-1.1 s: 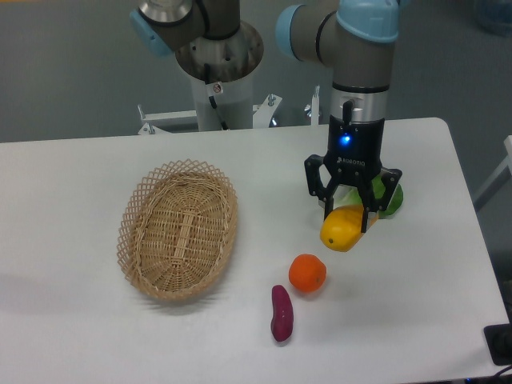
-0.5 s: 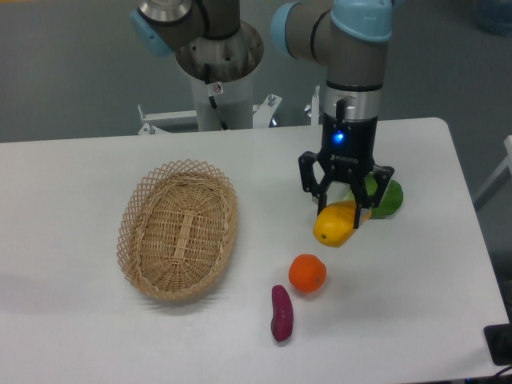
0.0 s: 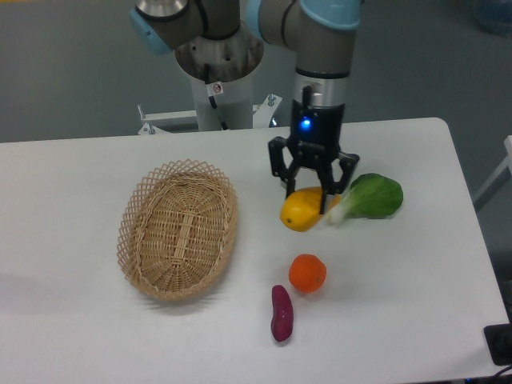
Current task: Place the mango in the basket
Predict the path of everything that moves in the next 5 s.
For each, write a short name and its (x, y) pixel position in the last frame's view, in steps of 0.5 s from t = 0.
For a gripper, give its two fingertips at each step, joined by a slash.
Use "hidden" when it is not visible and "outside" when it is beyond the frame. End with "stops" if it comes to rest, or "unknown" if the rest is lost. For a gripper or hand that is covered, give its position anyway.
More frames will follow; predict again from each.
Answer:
yellow mango: (306, 208) (250, 206) (195, 230) (178, 239) (174, 242) (173, 245) stops
gripper: (324, 211)/(297, 203) (262, 209)/(237, 200) (207, 234)/(184, 226) (186, 247)/(165, 238) (183, 249)/(160, 238) (181, 252)/(158, 240) (193, 253)/(157, 236) (210, 257)/(171, 242) (274, 246)/(227, 239) (323, 232)/(274, 223) (338, 212)/(291, 198)

